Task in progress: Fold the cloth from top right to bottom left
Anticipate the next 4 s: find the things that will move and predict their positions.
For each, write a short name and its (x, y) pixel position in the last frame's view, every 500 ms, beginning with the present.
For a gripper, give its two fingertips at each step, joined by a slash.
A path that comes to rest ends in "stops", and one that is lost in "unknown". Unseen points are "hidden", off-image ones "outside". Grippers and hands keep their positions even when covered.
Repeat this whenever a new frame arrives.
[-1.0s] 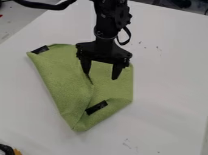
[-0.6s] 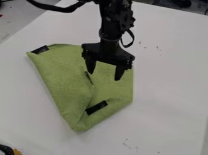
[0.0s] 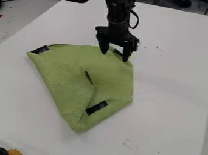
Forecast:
green cloth with black tape strips: (85, 81) (85, 81) (85, 81) (85, 81) (85, 81) (84, 81) (82, 81) (79, 84) (76, 86)
black robot gripper: (104, 54)/(125, 61) (108, 53)/(127, 60) (111, 51)/(129, 58) (114, 50)/(128, 56) (116, 52)/(121, 54) (116, 52)/(118, 53) (106, 54)/(109, 55) (86, 62)/(89, 62) (66, 70)/(69, 70)

